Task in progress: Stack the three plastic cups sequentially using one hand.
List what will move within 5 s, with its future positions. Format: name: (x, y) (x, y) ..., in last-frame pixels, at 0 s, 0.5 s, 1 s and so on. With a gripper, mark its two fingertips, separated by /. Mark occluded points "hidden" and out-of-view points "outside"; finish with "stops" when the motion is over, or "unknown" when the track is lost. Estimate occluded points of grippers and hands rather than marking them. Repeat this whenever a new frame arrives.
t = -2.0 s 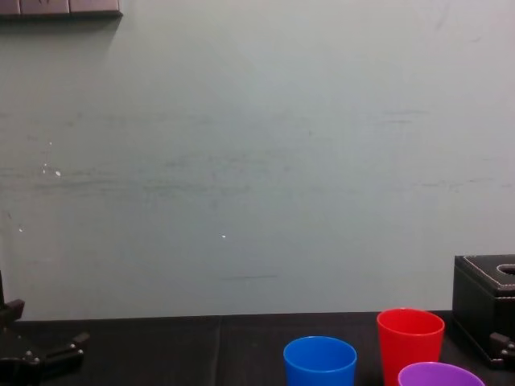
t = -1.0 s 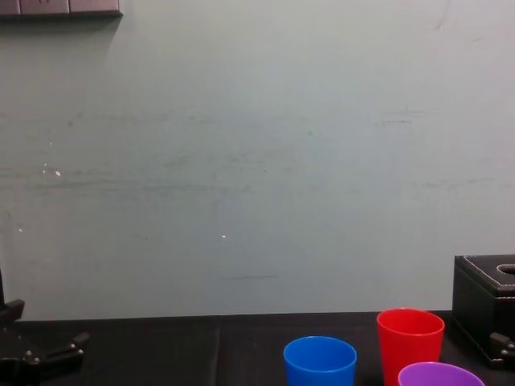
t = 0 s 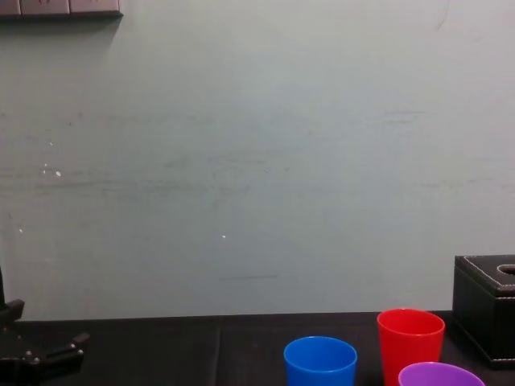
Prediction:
purple plastic cup: (440, 380) (440, 380) (440, 380) (440, 380) (440, 380) (440, 380) (440, 380) (440, 380) (439, 377) (442, 357) (440, 303)
right gripper: outside outside outside outside (424, 384)/(486, 381) (409, 384)/(471, 379) (399, 384)/(460, 373) (399, 384)/(457, 375) (401, 384)/(452, 374) (404, 362)/(457, 337) (404, 280)/(460, 262)

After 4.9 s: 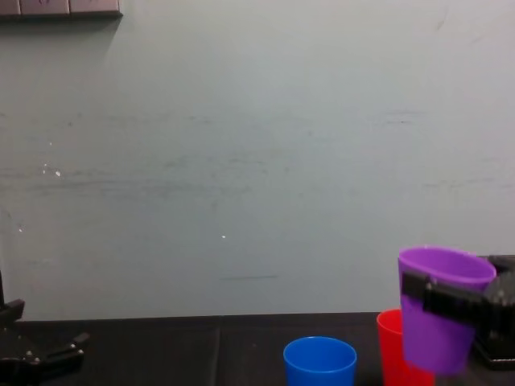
purple plastic cup: (442, 306) (432, 290) (422, 274) (412, 262) (401, 266) (403, 274) (407, 285) (409, 299) (410, 314) (410, 321) (410, 327)
right gripper: (406, 283)/(462, 265) (398, 267)/(452, 250) (390, 250)/(442, 236) (381, 238)/(431, 225) (371, 244)/(420, 230) (373, 252)/(421, 238) (377, 263)/(425, 249) (379, 278)/(426, 263) (380, 295)/(427, 280) (380, 303)/(427, 288) (379, 310)/(426, 294)

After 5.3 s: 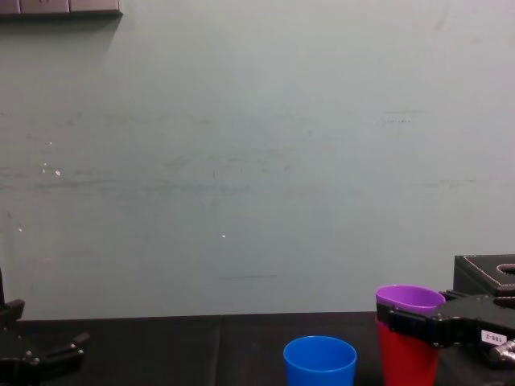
purple plastic cup: (410, 329) (410, 339) stops
right gripper: (379, 312)/(426, 296) (375, 311)/(425, 293) (376, 299)/(427, 281) (386, 281)/(437, 263) (396, 321)/(444, 293) (375, 373)/(425, 339) (350, 384)/(402, 358) (327, 384)/(380, 357) (305, 384)/(357, 355) (291, 384)/(345, 351) (280, 380)/(336, 345)

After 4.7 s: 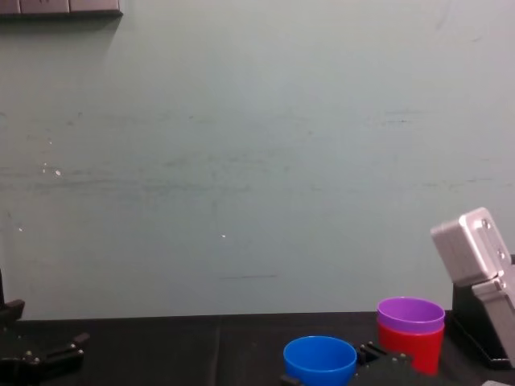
blue plastic cup: (320, 368) (320, 368) (320, 368) (321, 366) (329, 347) (351, 295) (385, 264) (410, 251) (416, 265) (414, 275) (413, 287)
right gripper: (284, 384)/(340, 349) (277, 376)/(333, 343) (278, 376)/(334, 343) (284, 369)/(330, 344) (295, 341)/(342, 317) (318, 272)/(366, 253) (352, 241)/(401, 225) (378, 229)/(427, 214) (382, 242)/(431, 227) (380, 254)/(428, 237) (380, 267)/(428, 249)

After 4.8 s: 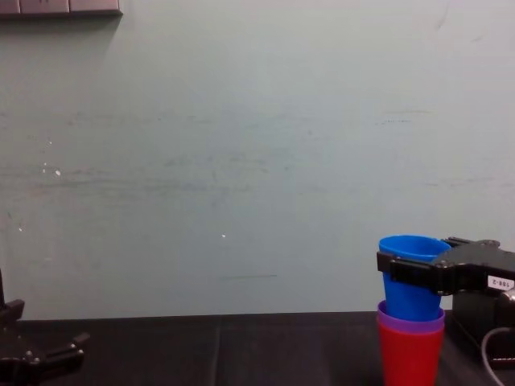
blue plastic cup: (414, 281) (413, 295) (413, 309) (412, 316) (411, 319) (410, 327) (411, 331) stops
right gripper: (380, 261)/(428, 244) (379, 276)/(427, 258) (379, 291)/(426, 272) (378, 299)/(424, 280) (377, 302)/(423, 283) (373, 304)/(423, 282) (379, 289)/(432, 265) (406, 304)/(463, 281) (430, 351)/(493, 324) (440, 380)/(507, 352) (440, 384)/(508, 358)

